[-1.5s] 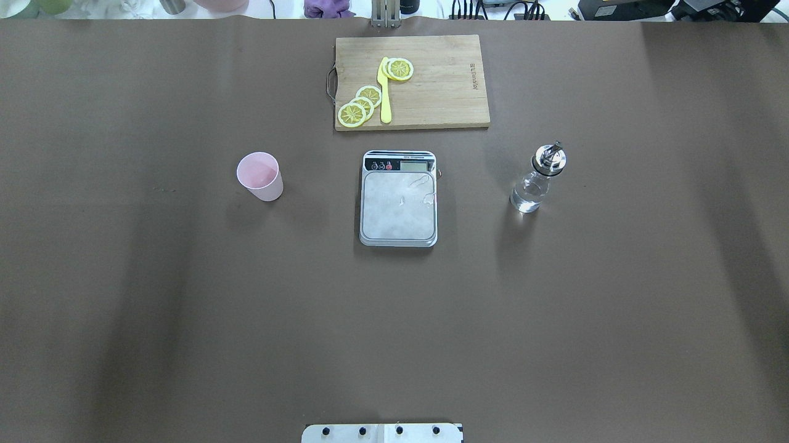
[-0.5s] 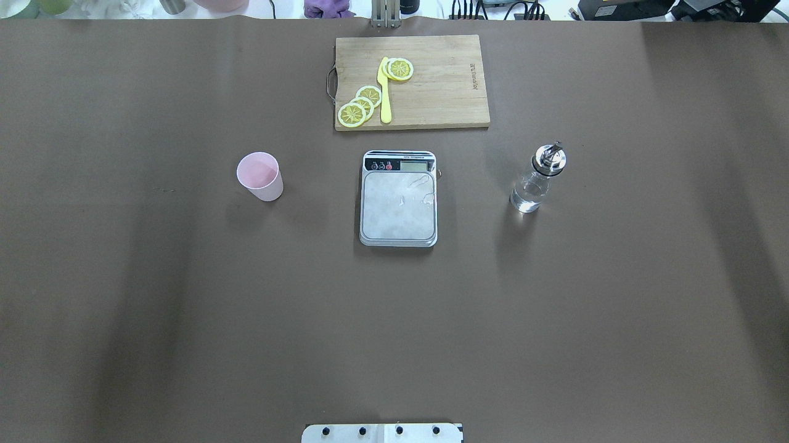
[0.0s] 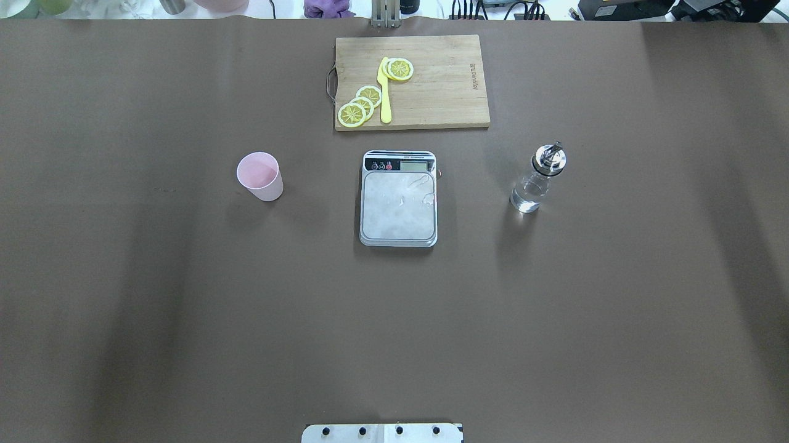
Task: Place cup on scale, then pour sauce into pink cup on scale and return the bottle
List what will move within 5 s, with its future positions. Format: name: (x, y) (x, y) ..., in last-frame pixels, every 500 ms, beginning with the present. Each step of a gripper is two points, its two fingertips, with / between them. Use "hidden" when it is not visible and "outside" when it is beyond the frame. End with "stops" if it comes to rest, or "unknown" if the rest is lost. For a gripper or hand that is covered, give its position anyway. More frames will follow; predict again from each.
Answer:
pink plastic cup: (260, 176) (260, 176) (260, 176) (260, 176) (260, 176) (260, 176) (260, 176) (260, 176) (260, 176) (261, 173) (271, 154)
robot's left gripper: outside outside outside outside outside (84, 134)/(134, 118) (180, 181)/(228, 166) (212, 179)/(255, 166) (222, 179)/(256, 169) (239, 182)/(249, 179) (243, 158)/(244, 158)

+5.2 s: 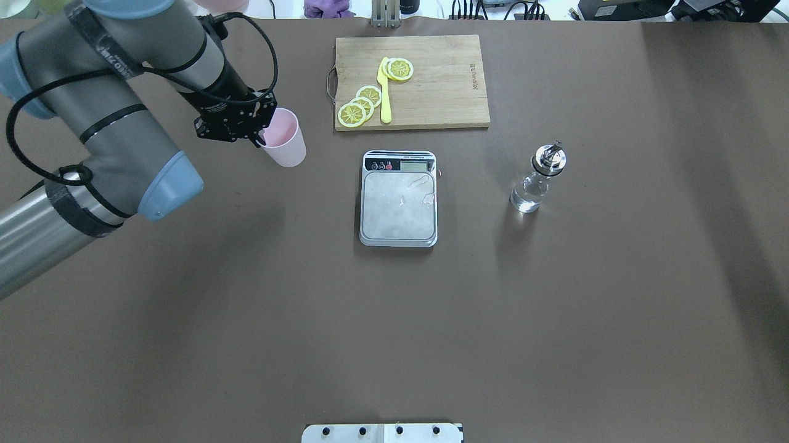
pink plastic cup: (282, 137) (338, 156) (390, 174) (397, 181) (397, 186) stops
robot's left gripper: (259, 144)/(260, 143) (328, 158)/(329, 157) (369, 180)/(370, 180) (377, 185)/(378, 184) (378, 192)/(379, 191) (369, 186)/(388, 177) (317, 156)/(365, 133) (288, 146)/(337, 122) (275, 146)/(324, 122) stops
robot's right gripper: outside (777, 105)/outside (715, 95)/(758, 81) (696, 91)/(741, 78) (674, 122)/(717, 107) (654, 122)/(697, 105) (624, 153)/(666, 137) (577, 215)/(621, 197) (529, 239)/(571, 224) (530, 235)/(573, 217) (539, 218)/(583, 199)

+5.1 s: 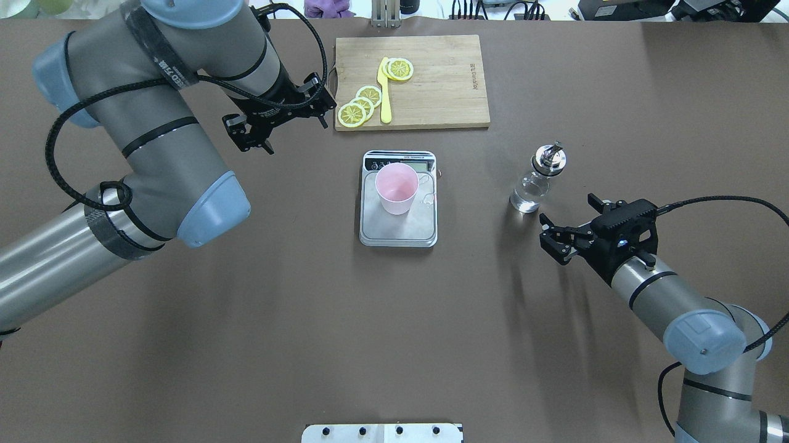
clear glass bottle with metal spout: (538, 180) (538, 180) (538, 180) (538, 180) (537, 179) (541, 170) (546, 149) (544, 103) (522, 94) (499, 111) (486, 126)
robot's left gripper: (272, 147)/(321, 124) (272, 147)/(321, 124) (272, 147)/(321, 124) (272, 147)/(321, 124) (271, 146)/(321, 124) (271, 146)/(321, 124) (271, 146)/(321, 124) (263, 136)/(313, 114) (186, 110)/(240, 101) (57, 103)/(116, 104) (28, 116)/(89, 117)
robot's right gripper: (537, 215)/(580, 196) (517, 199)/(558, 181) (520, 193)/(561, 174) (516, 187)/(557, 169) (513, 184)/(551, 166) (517, 180)/(545, 167) (530, 150)/(557, 137) (523, 111)/(553, 93) (505, 106)/(537, 84) (490, 118)/(518, 90) (469, 140)/(493, 111)

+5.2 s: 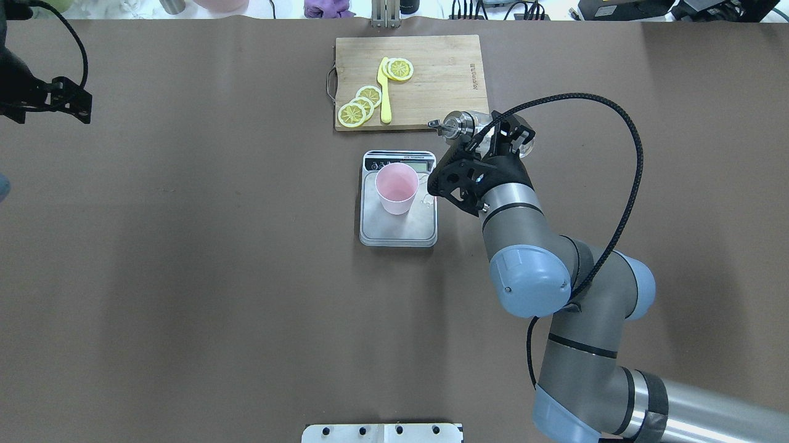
clear glass bottle with metal spout: (487, 133) (497, 137) (496, 144) (492, 146) (488, 138) (488, 135) (484, 136) (478, 139) (469, 141) (478, 132) (499, 127)
robot's left gripper: (25, 117)/(86, 118) (24, 118)/(84, 118) (23, 120)/(83, 120) (22, 121)/(82, 121) (18, 119)/(78, 120) (13, 117)/(73, 120) (12, 118)/(72, 121) (13, 117)/(73, 120) (13, 116)/(73, 119) (11, 113)/(71, 116) (10, 109)/(71, 112)
robot's right gripper: (471, 145)/(493, 116) (483, 147)/(500, 120) (486, 154)/(496, 127) (482, 157)/(489, 130) (479, 149)/(481, 122) (482, 146)/(480, 120) (480, 144)/(478, 118) (469, 150)/(477, 123) (457, 151)/(472, 125) (463, 139)/(486, 114) (478, 125)/(511, 105)

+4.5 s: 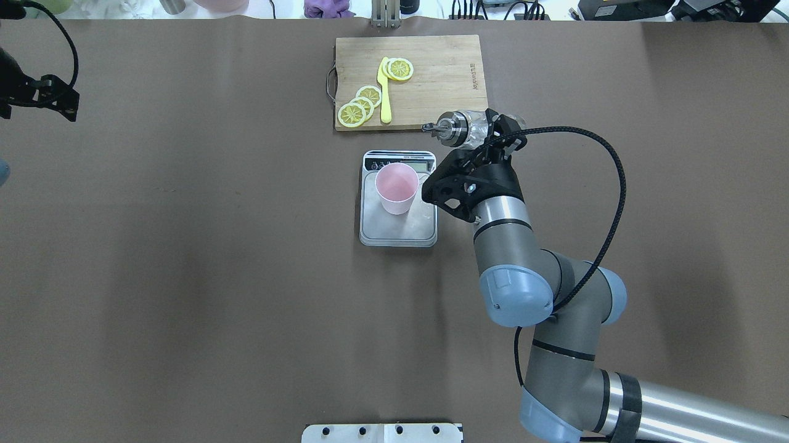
clear glass bottle with metal spout: (478, 132) (501, 126) (523, 121) (546, 116) (572, 122) (579, 136) (566, 144) (563, 151) (565, 156) stops
robot's right gripper: (465, 139)/(488, 113) (479, 124)/(513, 104) (500, 119)/(536, 109) (524, 115)/(560, 111) (553, 120)/(588, 120) (559, 134)/(592, 133) (546, 140)/(579, 141) (545, 146)/(577, 147) (543, 149)/(580, 149) (545, 151)/(592, 150) (579, 172)/(629, 170)

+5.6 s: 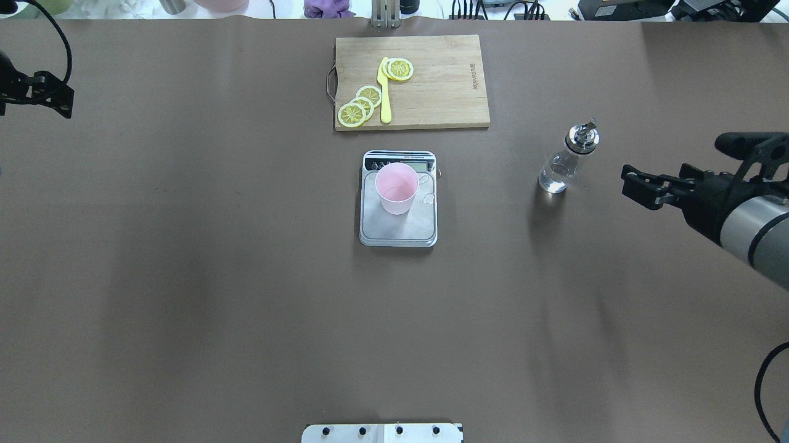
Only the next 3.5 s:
robot's left gripper: (5, 109)/(66, 112) (6, 109)/(67, 112) (6, 108)/(67, 111) outside/(50, 110) outside outside outside outside
robot's right gripper: (624, 169)/(677, 168) (711, 130)/(765, 125) (769, 95)/outside outside outside outside outside outside

